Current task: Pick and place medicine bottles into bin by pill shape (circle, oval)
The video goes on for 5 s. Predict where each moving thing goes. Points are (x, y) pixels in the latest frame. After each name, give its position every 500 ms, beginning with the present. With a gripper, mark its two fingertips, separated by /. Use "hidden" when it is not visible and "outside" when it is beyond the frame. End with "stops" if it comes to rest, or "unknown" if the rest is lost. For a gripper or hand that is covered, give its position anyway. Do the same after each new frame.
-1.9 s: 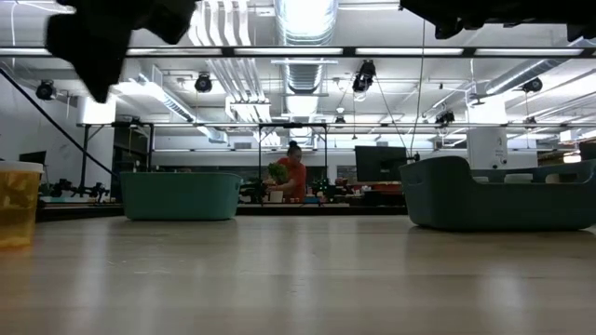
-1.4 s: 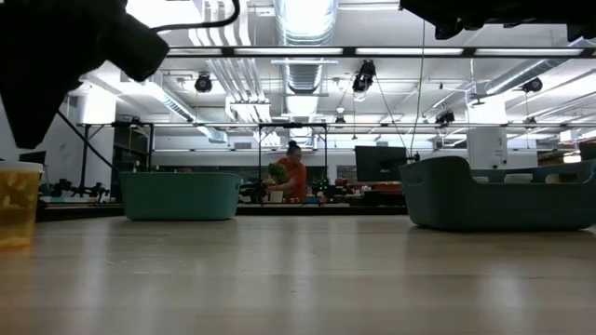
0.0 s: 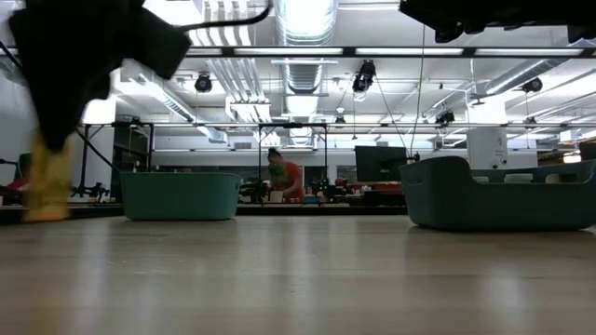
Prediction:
amber pill bottle with white cap: (49, 177) (147, 142) (245, 107) (343, 73) (355, 62) (361, 55) (365, 57) (376, 49) (390, 19) (391, 1) (390, 0)
robot's left gripper: (57, 150)/(55, 146) (221, 104)/(221, 96) (310, 61)/(307, 56) (326, 56)/(323, 54) (335, 48)/(332, 45) (342, 40)/(340, 36) (346, 35)/(344, 30) (332, 14)/(327, 4) outside outside outside
robot's right gripper: outside/(403, 4) (409, 7)/(403, 16) (424, 25)/(413, 38) (398, 40)/(388, 61) (372, 57)/(366, 77) (371, 57)/(365, 74) (370, 62)/(367, 71) (391, 67)/(386, 76) (388, 18)/(384, 29) (383, 1)/(380, 12) outside/(380, 3)

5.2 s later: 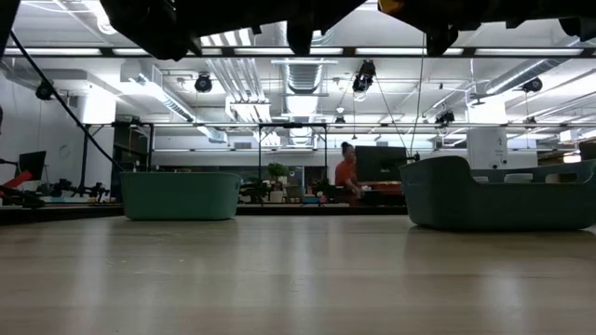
amber pill bottle with white cap: (390, 0) (390, 0) (387, 4) (375, 25) (366, 46) (366, 44) (367, 39) (368, 40) (388, 55) (436, 97) (469, 140)
robot's left gripper: outside outside outside (364, 29)/(368, 24) (360, 43)/(363, 39) (360, 40)/(364, 36) (361, 34)/(365, 30) (360, 34)/(365, 28) (353, 39)/(362, 29) (329, 25)/(336, 14) (326, 19)/(334, 7)
robot's right gripper: outside/(379, 4) outside/(379, 4) outside/(378, 7) outside/(390, 21) outside/(375, 16) (364, 8)/(364, 24) (364, 10)/(364, 22) (364, 13)/(364, 21) (378, 25)/(378, 33) (427, 66)/(426, 74) (473, 125)/(470, 130)

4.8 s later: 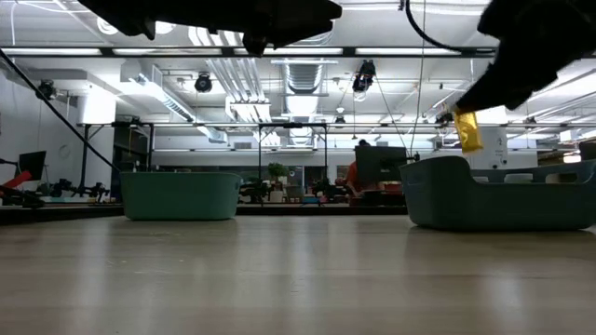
amber pill bottle with white cap: (467, 128) (474, 158) (478, 180) (479, 189) (480, 198) stops
robot's left gripper: (326, 23)/(333, 12) (326, 18)/(334, 7) (325, 19)/(333, 7) (325, 19)/(333, 7) (325, 19)/(334, 7) (316, 8)/outside (271, 5)/outside (226, 11)/(224, 3) (200, 31)/(199, 25) (187, 37)/(186, 31) (173, 53)/(170, 46)
robot's right gripper: (457, 100)/(455, 107) (476, 148)/(473, 152) (471, 159)/(469, 162) (471, 169)/(470, 171) (465, 151)/(463, 155) (424, 45)/(420, 55) (388, 13)/(385, 21) (389, 23)/(387, 27) (408, 46)/(407, 49) (431, 62)/(430, 65) (449, 61)/(447, 64)

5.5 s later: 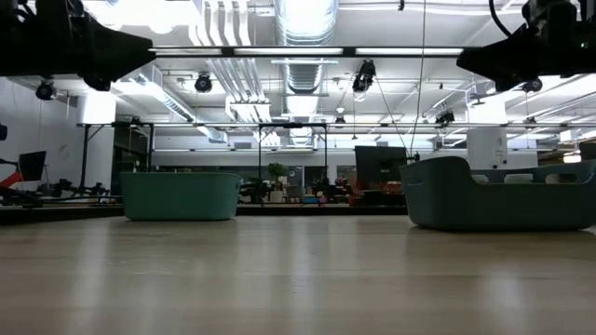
robot's left gripper: (156, 59)/(153, 51) (154, 74)/(153, 67) (155, 94)/(155, 93) (156, 96)/(155, 96) stops
robot's right gripper: (457, 71)/(455, 74) (463, 80)/(461, 84) (460, 101)/(458, 104) (460, 107)/(459, 110) stops

